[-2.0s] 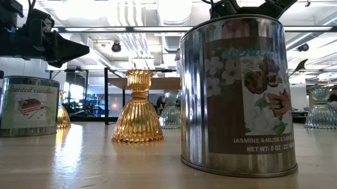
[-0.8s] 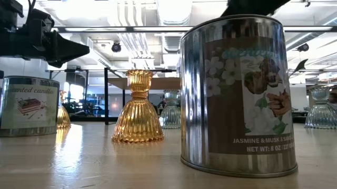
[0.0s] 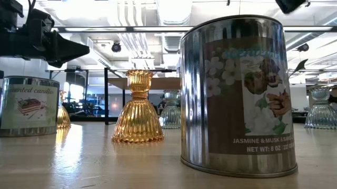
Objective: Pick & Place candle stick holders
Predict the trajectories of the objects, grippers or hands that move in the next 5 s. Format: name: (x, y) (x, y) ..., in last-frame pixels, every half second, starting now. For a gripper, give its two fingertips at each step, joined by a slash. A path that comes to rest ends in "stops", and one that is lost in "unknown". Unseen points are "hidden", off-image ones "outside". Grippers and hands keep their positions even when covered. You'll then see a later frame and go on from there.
metal candle tin with brown label: (237, 96) (237, 96) (237, 96) (237, 96) (221, 95) (146, 95) (98, 95) (93, 95) stops
robot's right gripper: outside outside/(284, 58) outside/(280, 83) (334, 58)/(260, 87) (303, 61)/(256, 83) (204, 61)/(188, 78) (187, 58)/(181, 70) (265, 65)/(261, 78) (278, 59)/(284, 70) (301, 82)/(316, 90) (316, 82)/(330, 85)

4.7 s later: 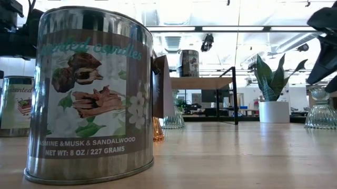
pale green glass candlestick holder: (321, 108) (321, 108) (321, 108) (317, 108) (311, 108) (305, 108) (303, 108) (300, 107) (288, 84) (270, 43) (245, 26)
robot's right gripper: (309, 85)/(326, 92) (317, 84)/(331, 86) (319, 96)/(336, 97) (305, 101)/(324, 100) (296, 105)/(316, 103) (291, 108)/(311, 106) (290, 109)/(309, 106) (288, 105)/(296, 104) (282, 90)/(290, 90) (264, 39)/(269, 41) (241, 23)/(244, 25)

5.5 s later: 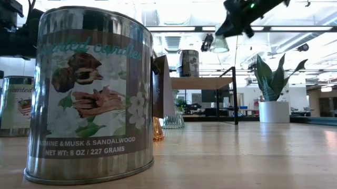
pale green glass candlestick holder: (219, 39) (208, 57) (206, 67) (206, 70) stops
robot's right gripper: (216, 34)/(218, 36) (203, 53)/(205, 55) (201, 64)/(203, 65) (202, 70)/(204, 72) (202, 72)/(205, 74) (202, 73)/(206, 75) (200, 71)/(208, 76) (202, 57)/(210, 62) (213, 21)/(219, 31) outside/(227, 12) (206, 18)/(216, 28)

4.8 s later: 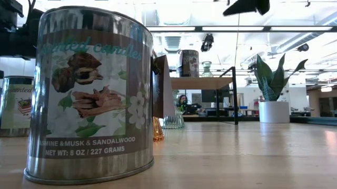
pale green glass candlestick holder: (171, 109) (171, 109) (171, 109) (171, 109) (173, 106) (182, 89) (204, 66) (216, 55) (214, 63) (212, 67) (212, 67)
robot's right gripper: (214, 0)/(223, 13) (199, 52)/(210, 55) (177, 80)/(191, 84) (166, 95)/(180, 99) (159, 105)/(171, 108) (170, 81)/(176, 83) (202, 42)/(206, 46) (207, 47)/(211, 49) (205, 55)/(209, 57) (203, 62)/(207, 64) (204, 65)/(209, 67)

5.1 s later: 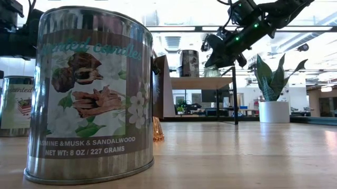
robot's right gripper: (204, 66)/(210, 68) (203, 62)/(210, 66) (200, 57)/(212, 63) (207, 19)/(217, 30) outside/(250, 7) outside/(275, 9) (271, 35)/(266, 46) (265, 63)/(266, 69) (265, 71)/(266, 73) stops

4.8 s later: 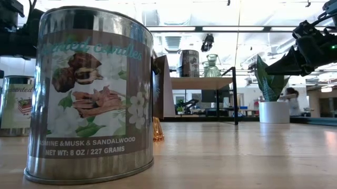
robot's left gripper: (88, 55)/(88, 54) (88, 55)/(88, 54) (87, 27)/(86, 23) (87, 15)/(86, 11) (110, 6)/(106, 0) outside outside (111, 16)/outside (99, 49)/outside (86, 68)/(38, 7) (93, 66)/(56, 10)

